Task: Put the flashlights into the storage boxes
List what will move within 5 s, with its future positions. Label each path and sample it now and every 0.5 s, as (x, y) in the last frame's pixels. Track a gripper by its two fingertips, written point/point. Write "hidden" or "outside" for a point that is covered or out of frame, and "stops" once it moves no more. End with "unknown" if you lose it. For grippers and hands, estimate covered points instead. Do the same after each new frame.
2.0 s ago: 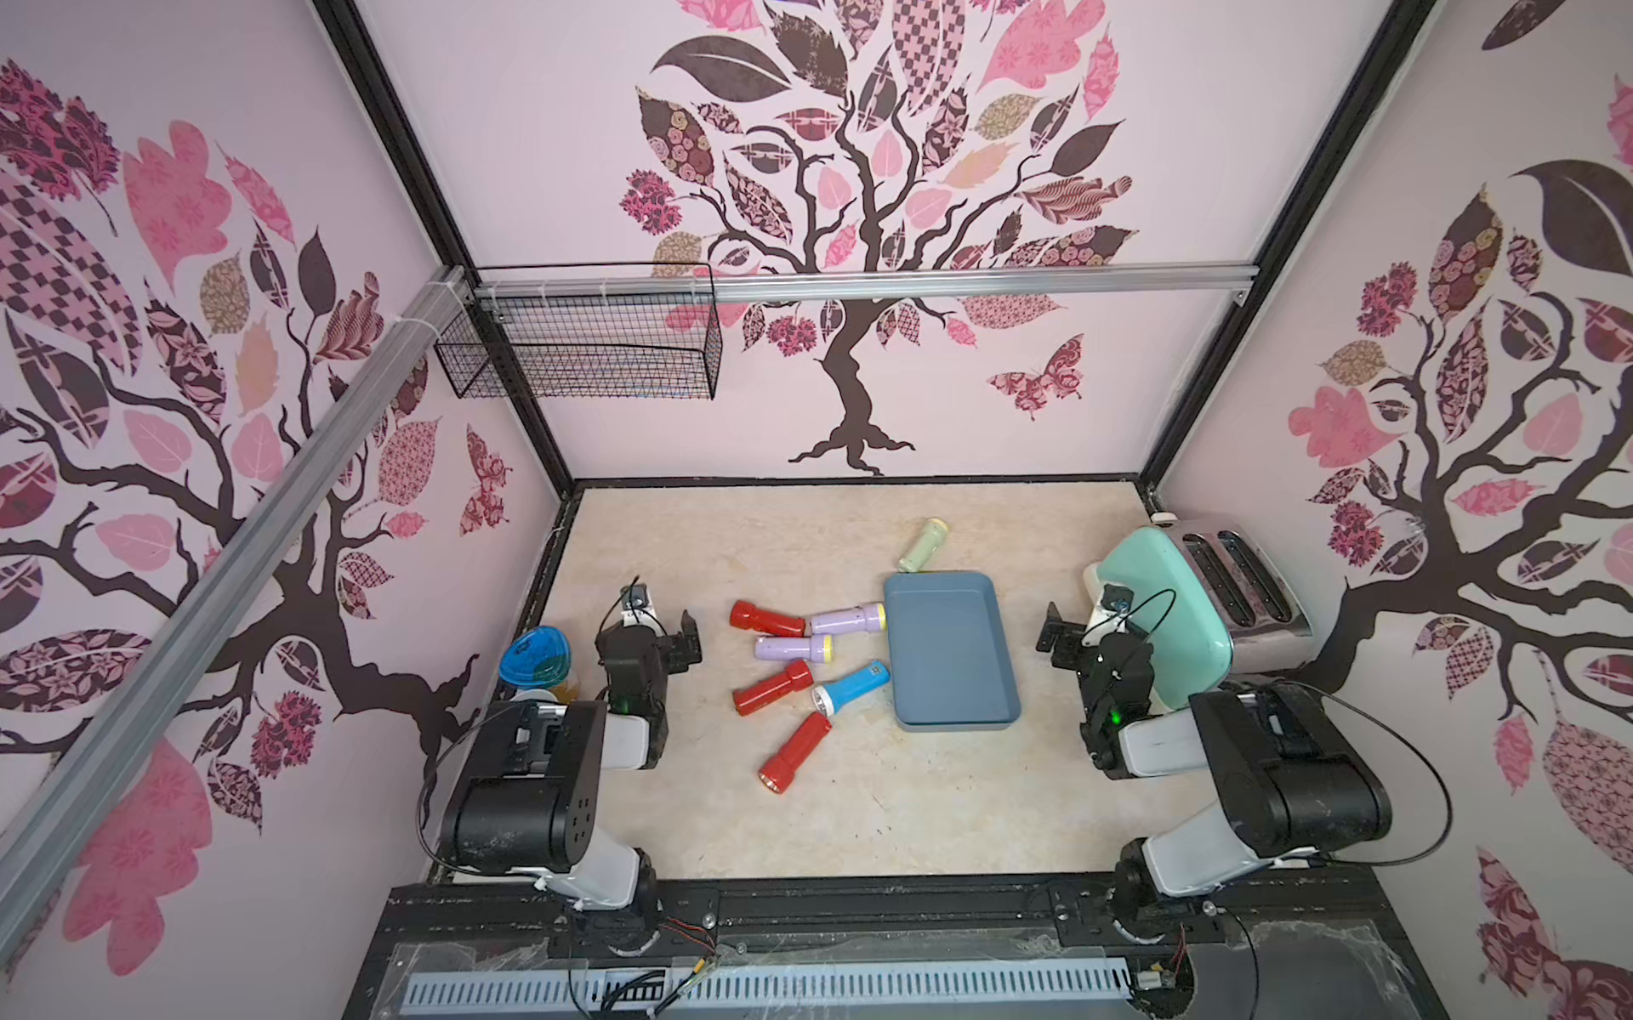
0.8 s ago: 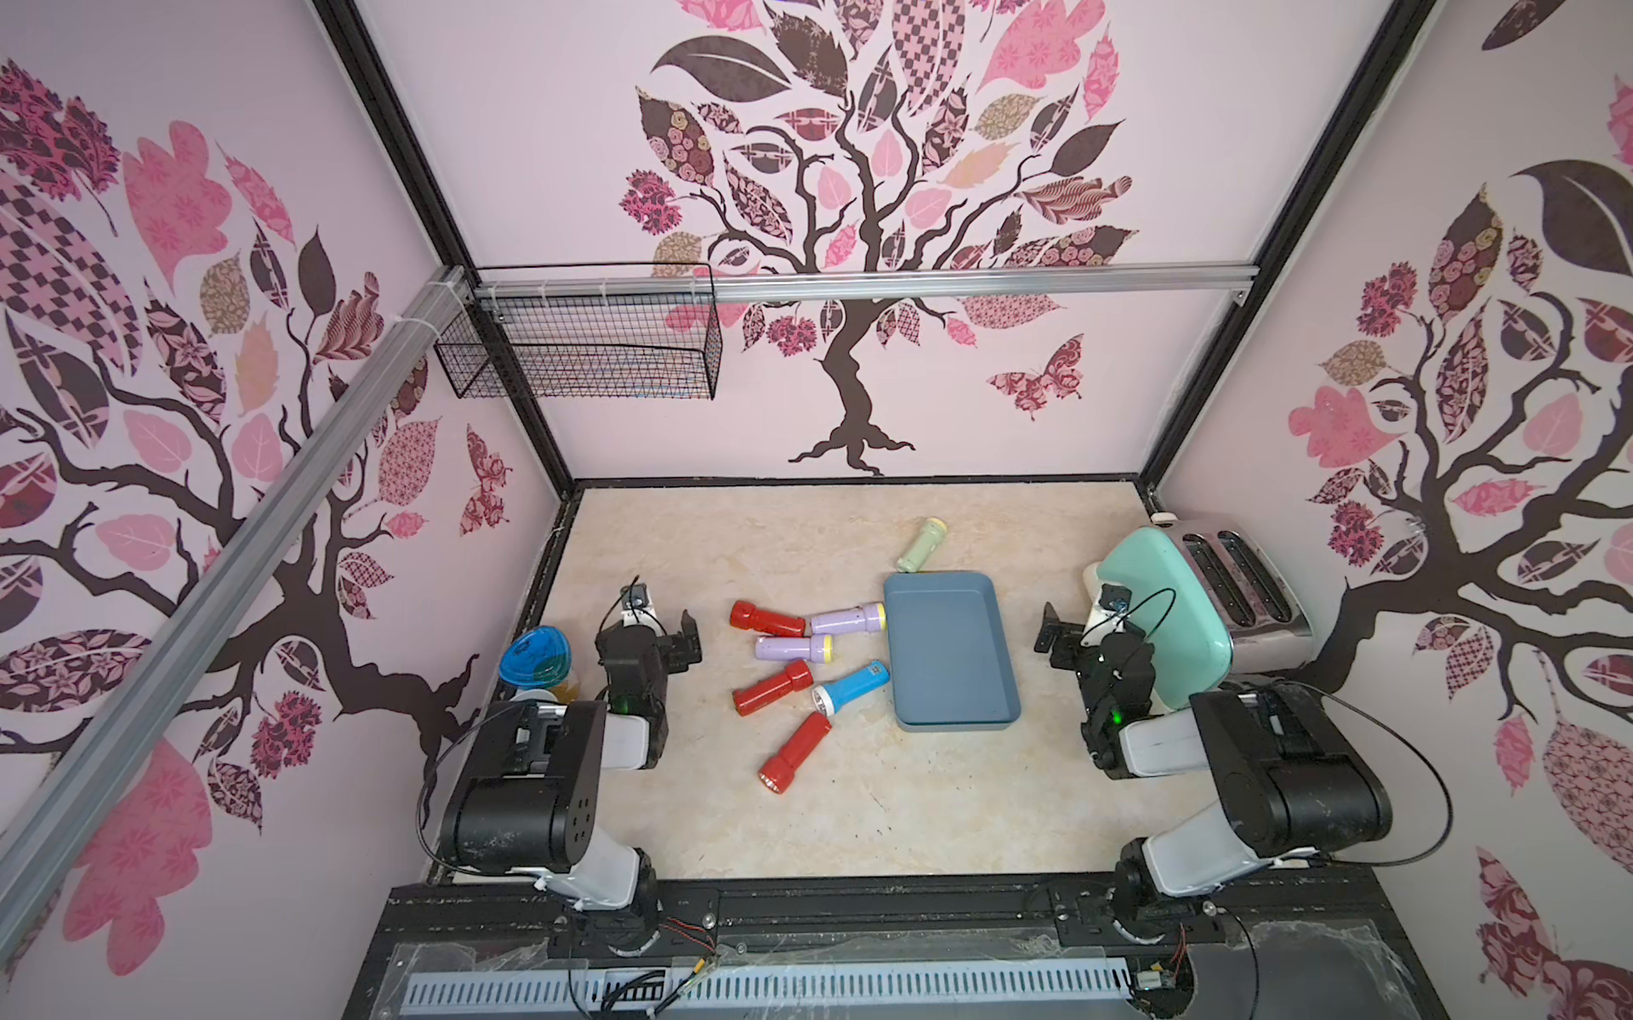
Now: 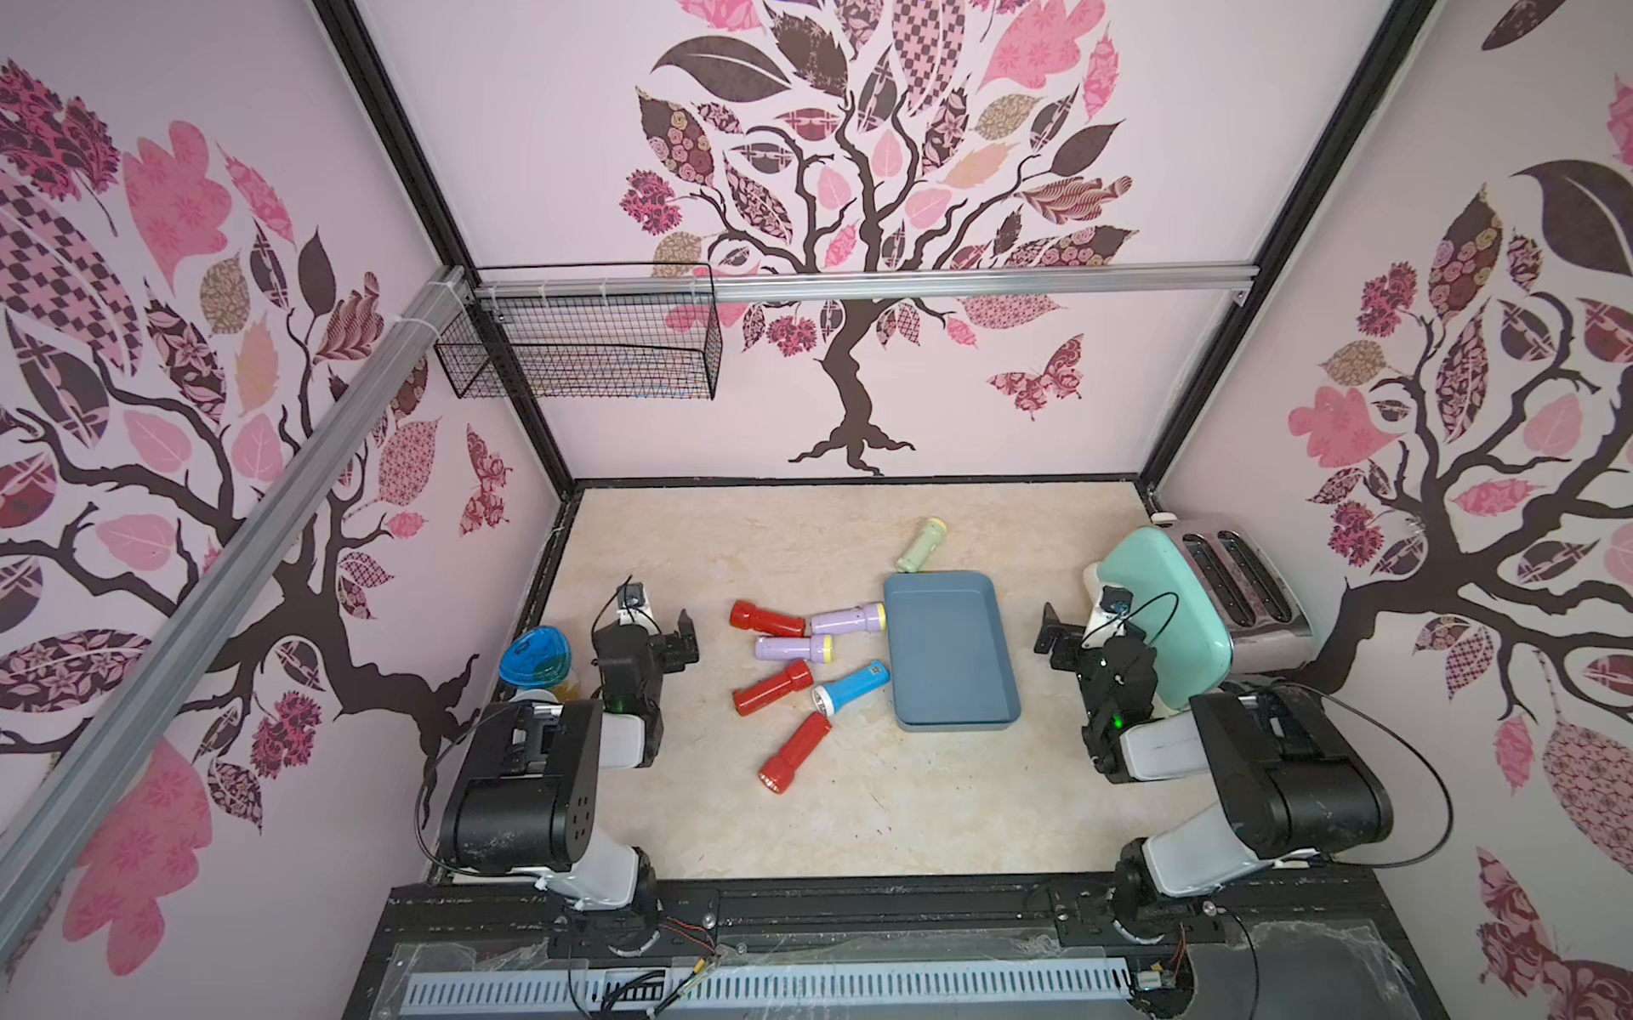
light green flashlight: (921, 543) (921, 543) (921, 543) (921, 543) (921, 543) (921, 543) (921, 543) (921, 543) (921, 543) (935, 533) (942, 580)
robot's left gripper: (624, 620)/(683, 612) (699, 573)/(761, 568) (729, 633)/(790, 632) (675, 648)/(734, 627) (667, 660)/(722, 632) (657, 659)/(713, 628) (642, 676)/(695, 638) stops
robot's right gripper: (1047, 606)/(1108, 613) (1097, 530)/(1155, 561) (1065, 568)/(1116, 601) (957, 514)/(1002, 541) (910, 528)/(938, 547) (905, 542)/(930, 557) (904, 545)/(927, 556) (903, 548)/(923, 555) (902, 540)/(921, 546) (911, 517)/(930, 523) (942, 600)/(963, 605)

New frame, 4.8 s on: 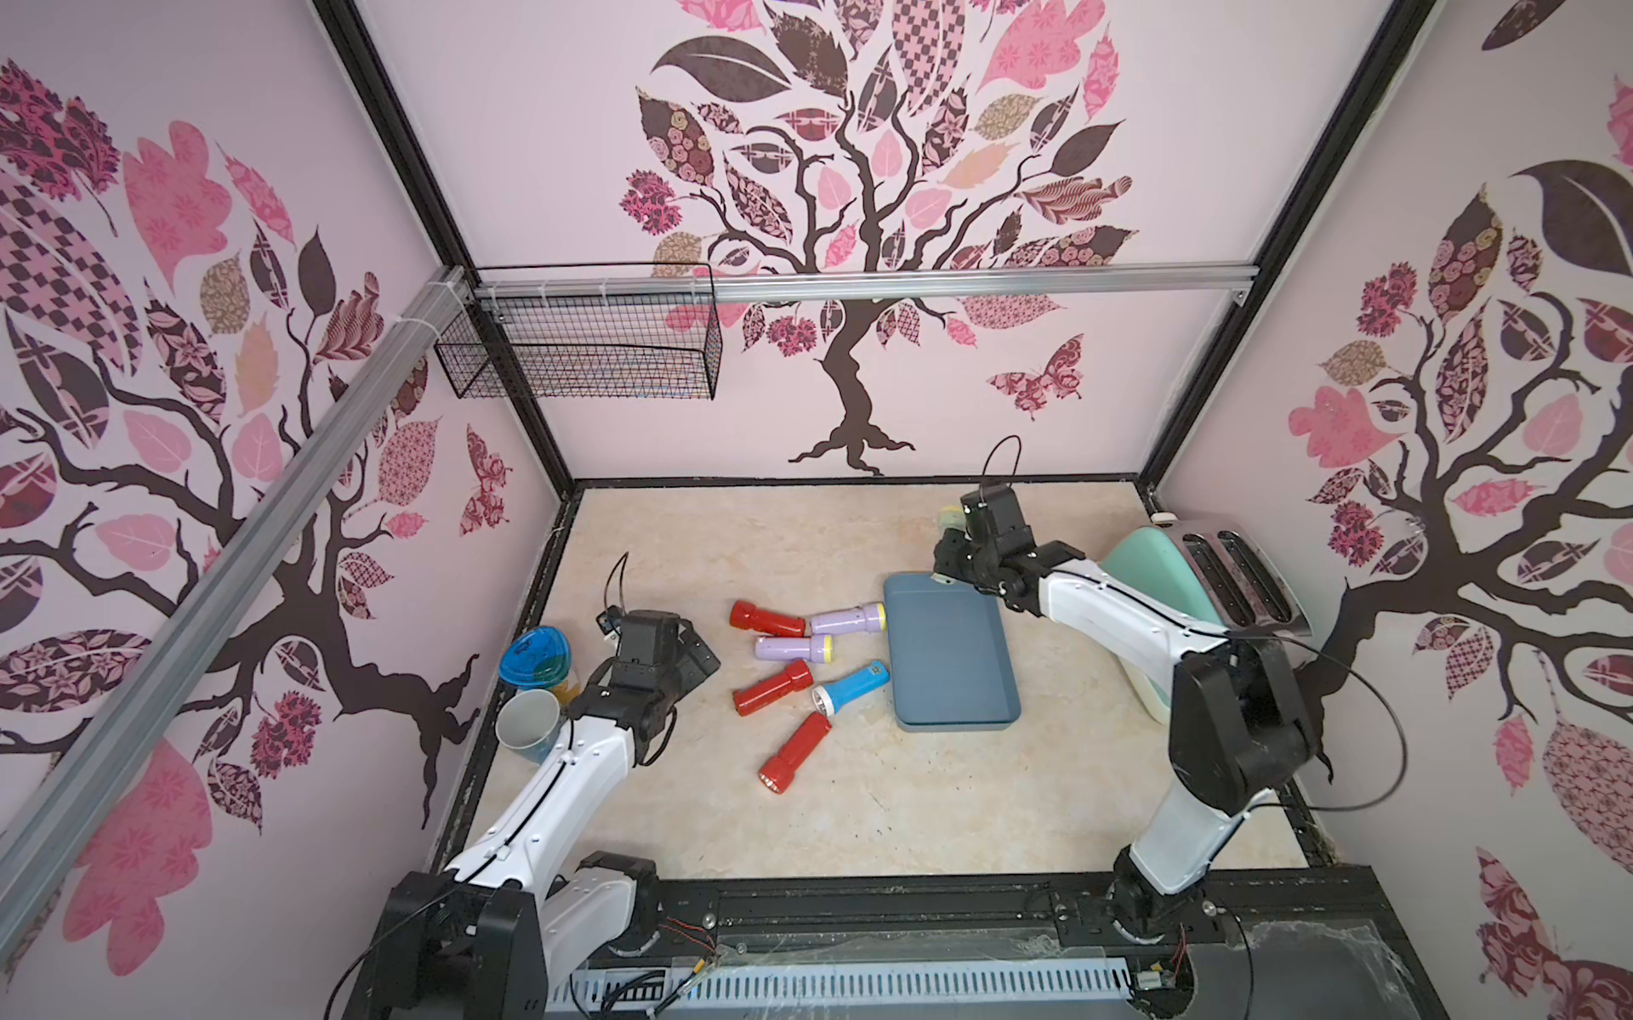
light green flashlight: (949, 546) (931, 632) (917, 623) (904, 614) stops
blue flashlight: (852, 686) (852, 686) (852, 686) (852, 686) (852, 686) (852, 686) (852, 686) (851, 687) (845, 684) (870, 650) (929, 608)
robot's left gripper: (650, 686)/(700, 647) (656, 694)/(707, 656) (660, 695)/(711, 658) (661, 689)/(711, 652) (708, 645)/(768, 628) (780, 643)/(821, 649) (821, 683)/(848, 700) (838, 677)/(864, 696) (835, 684)/(853, 695) (847, 624)/(869, 626) (914, 605)/(934, 602)
robot's right gripper: (936, 550)/(956, 556) (925, 639)/(944, 643) (896, 620)/(917, 624) (890, 613)/(922, 621) (979, 633)/(1034, 641) (1018, 654)/(1073, 673) (1025, 657)/(1080, 679) (1022, 661)/(1078, 683) (1030, 652)/(1085, 675) (1037, 651)/(1092, 676) (1044, 652)/(1101, 679)

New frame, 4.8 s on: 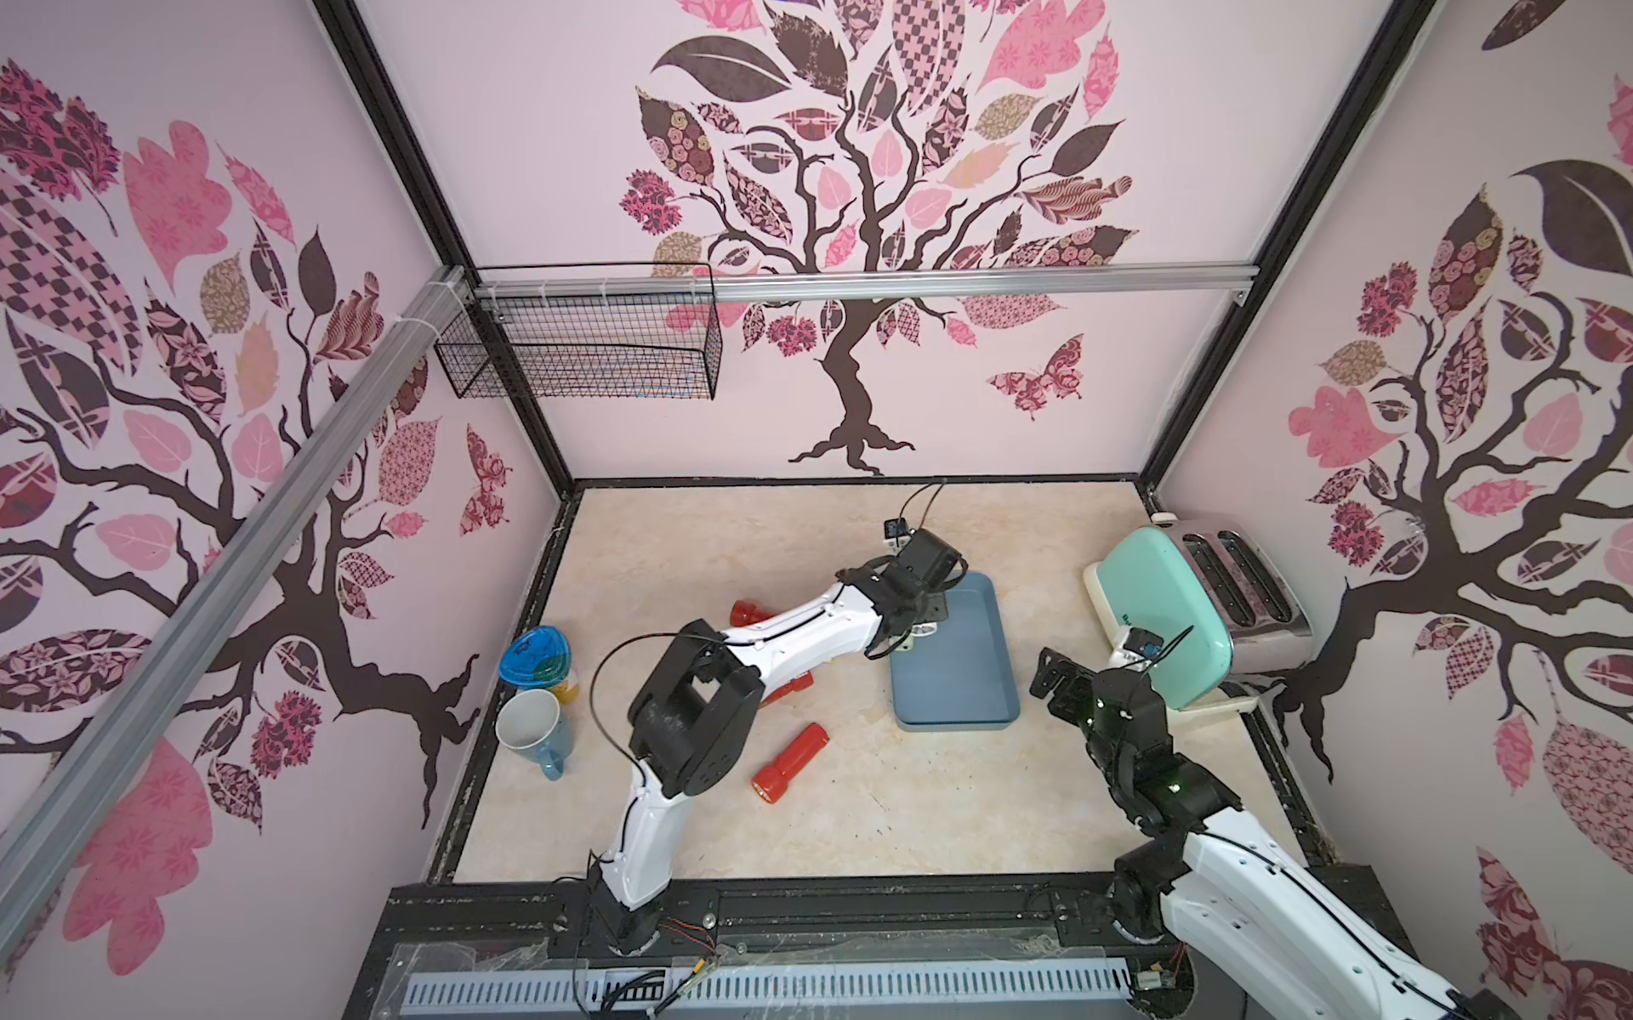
robot's left gripper: (906, 596)/(926, 592) (914, 604)/(934, 602) (918, 601)/(938, 601) (912, 606)/(935, 606) (908, 605)/(934, 604) (845, 587)/(875, 586) (691, 667)/(721, 657) (691, 675)/(721, 668) (690, 670)/(720, 663) stops
robot's right gripper: (1044, 652)/(1100, 678) (1043, 653)/(1100, 680) (1044, 653)/(1101, 679) (1047, 650)/(1103, 677) (1049, 650)/(1104, 677) (1037, 653)/(1094, 675) (946, 635)/(997, 645) (888, 578)/(936, 607) (851, 594)/(885, 632) (838, 603)/(860, 641) (834, 607)/(846, 632)

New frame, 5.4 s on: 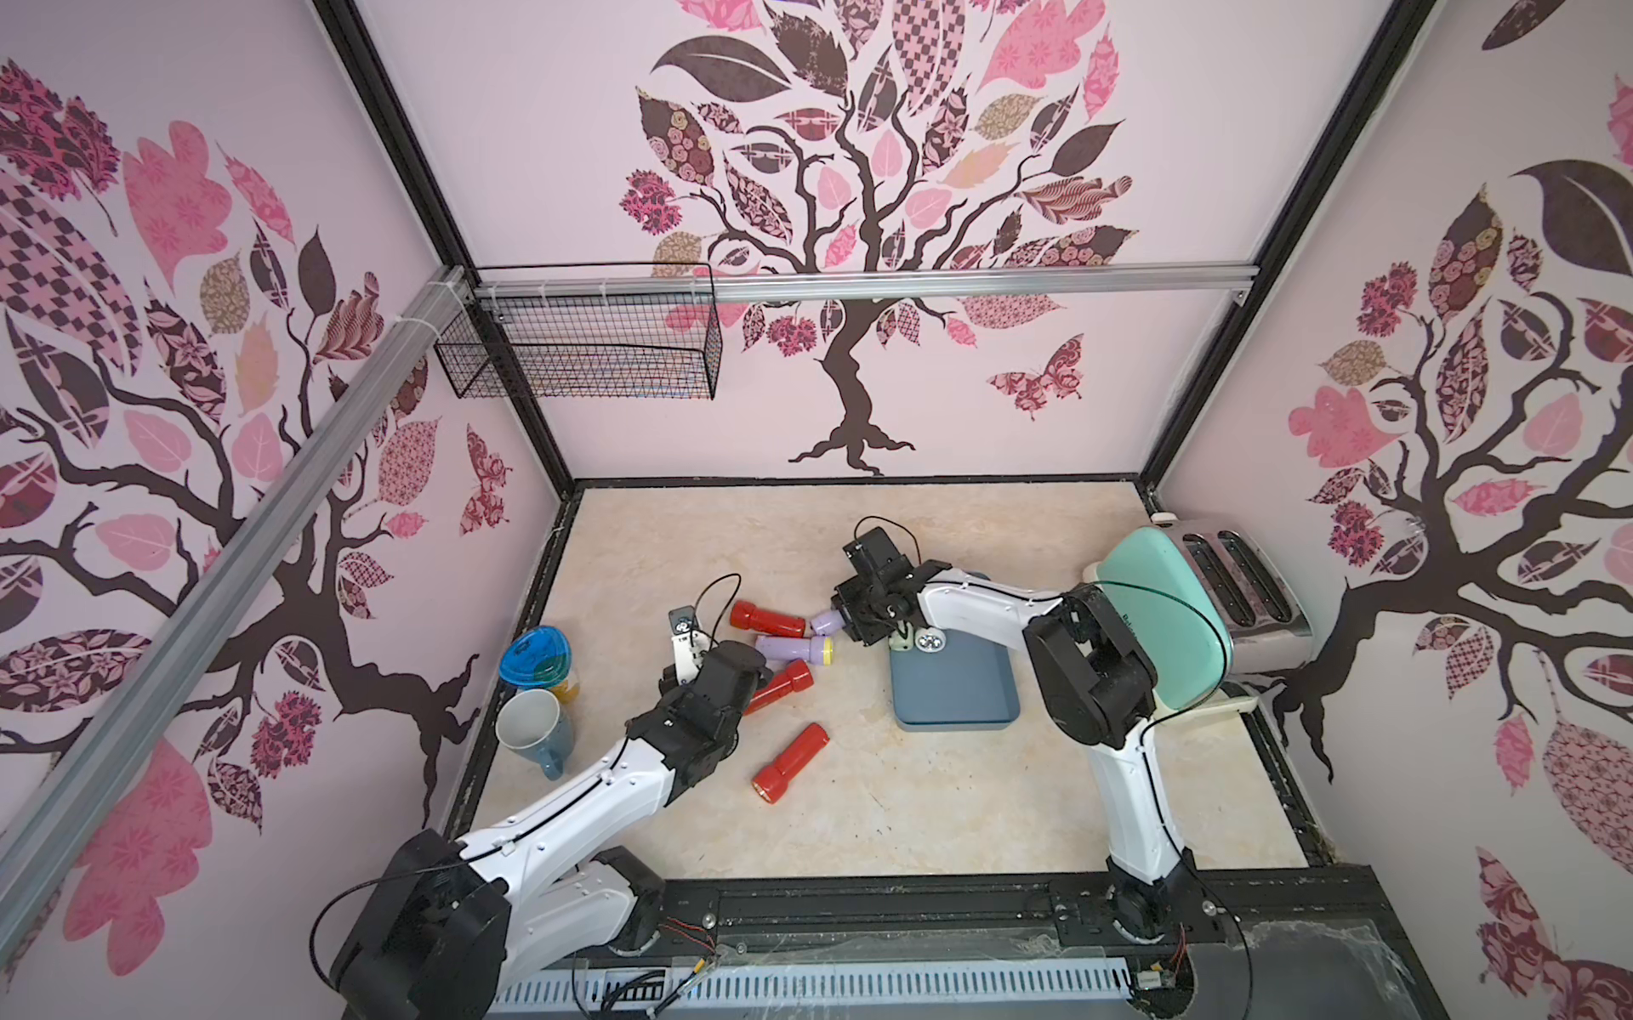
purple flashlight: (845, 615) (855, 594) (953, 624) stops
robot's left gripper: (687, 662)/(717, 653) (687, 660)/(717, 651) (686, 661)/(717, 652) (689, 664)/(719, 655) (690, 665)/(721, 657) (691, 668)/(721, 661) (684, 671)/(713, 662) (633, 696)/(658, 675) stops
robot's right gripper: (835, 606)/(844, 624) (844, 591)/(858, 604) (960, 632)/(981, 637) (951, 619)/(971, 620) (942, 618)/(968, 619) (940, 616)/(966, 618) (941, 610)/(969, 609) (845, 638)/(872, 628) (787, 633)/(814, 619) (788, 648)/(814, 633) (807, 653)/(829, 639)

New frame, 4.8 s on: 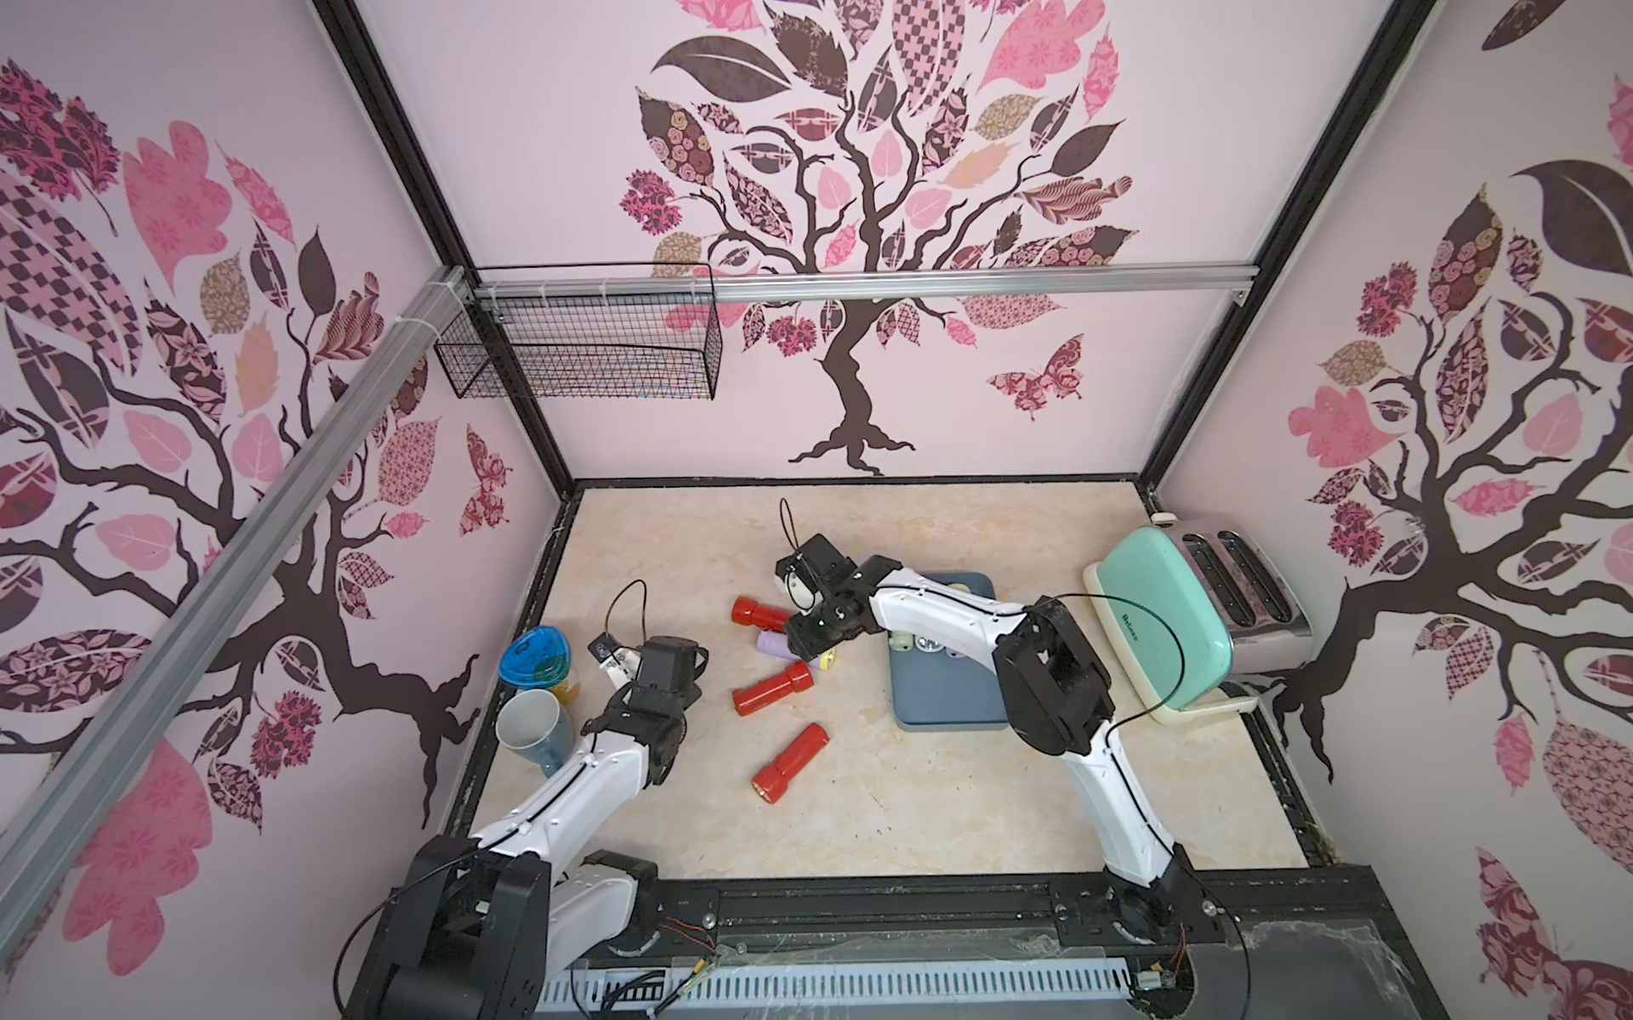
purple flashlight with yellow rim: (796, 648) (827, 650) (840, 650) (847, 650) (876, 636) (958, 612) (983, 611) stops
robot's left gripper: (644, 694)/(668, 673) (645, 695)/(670, 674) (647, 692)/(670, 671) (647, 692)/(671, 671) (648, 691)/(673, 671) (651, 691)/(675, 671) (651, 691)/(676, 671) (651, 691)/(676, 671) (656, 689)/(682, 671) (709, 662)/(732, 641) (744, 640)/(761, 614)
robot's right gripper: (794, 648)/(816, 635) (825, 663)/(851, 647) (827, 655)/(849, 641) (836, 656)/(855, 644) (842, 630)/(863, 620) (943, 589)/(966, 589) (968, 601)/(991, 602) (967, 607)/(994, 608) (966, 606)/(995, 609) (993, 636)/(1028, 645) (1002, 616)/(1039, 628)

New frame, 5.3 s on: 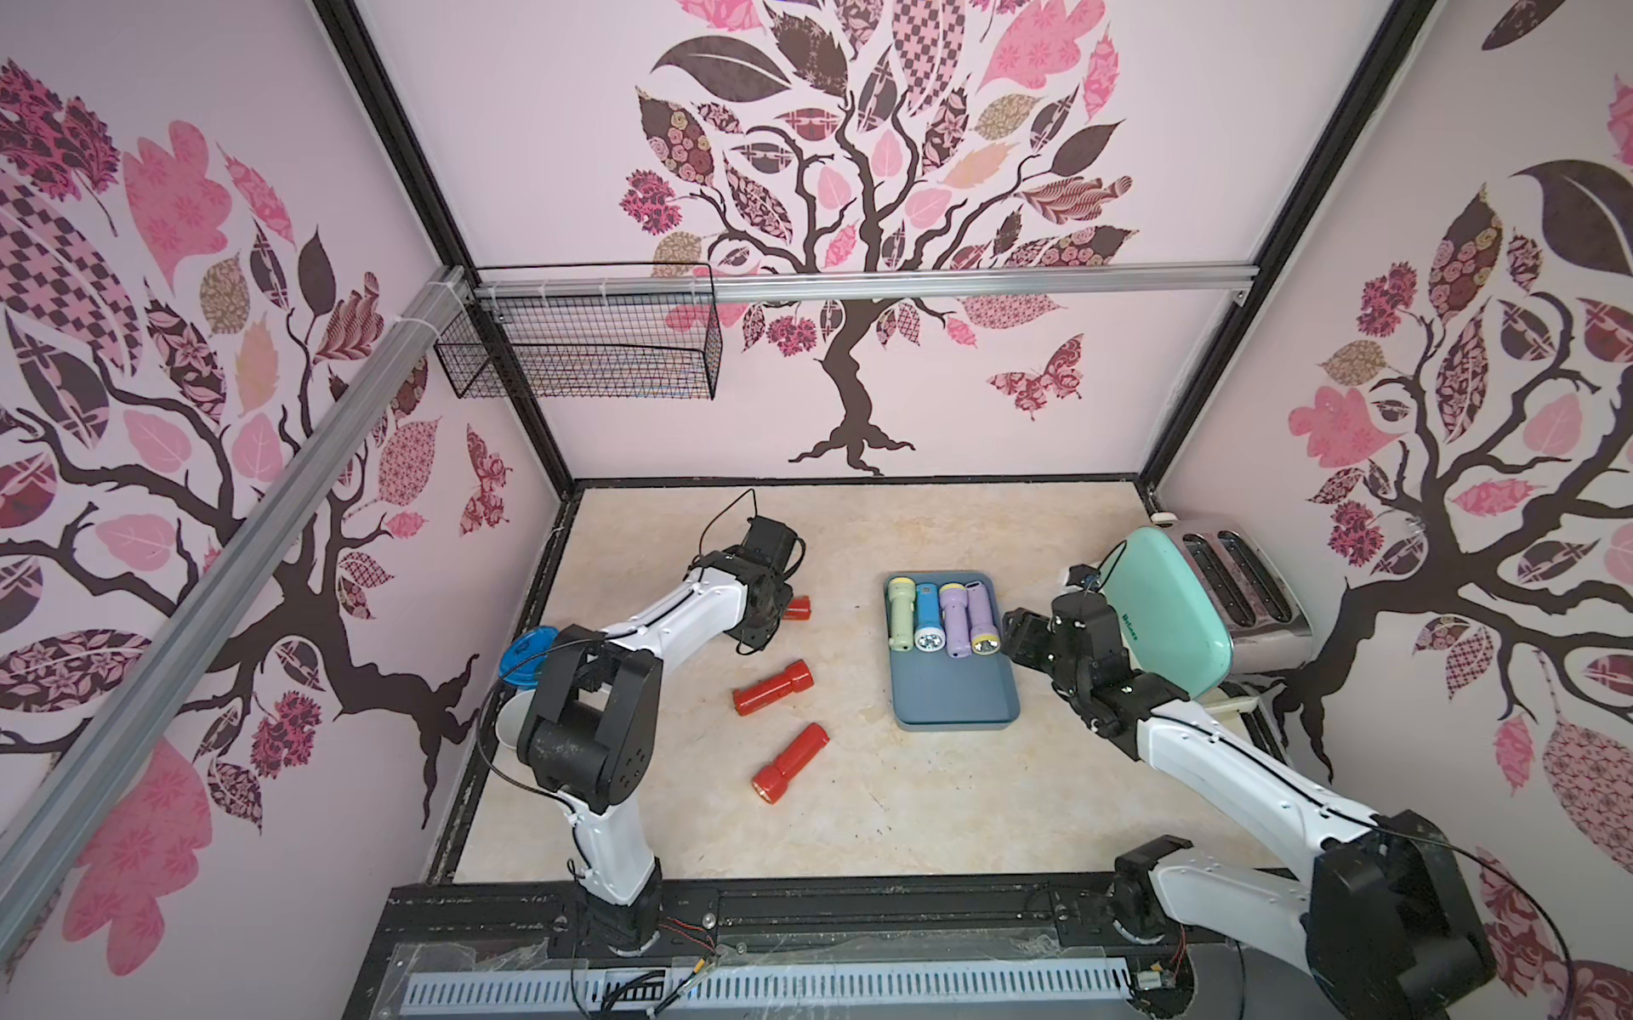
red flashlight: (773, 607) (773, 607) (776, 606) (782, 604) (805, 604) (887, 657) (905, 690) stops
robot's left gripper: (755, 632)/(770, 604) (768, 619)/(782, 592) (776, 619)/(790, 593) (782, 611)/(792, 595) (793, 607)/(812, 597) (905, 684)/(928, 686) (894, 696)/(916, 695) (893, 688)/(915, 685) (896, 688)/(918, 684) (886, 688)/(916, 683) (873, 677)/(901, 670)

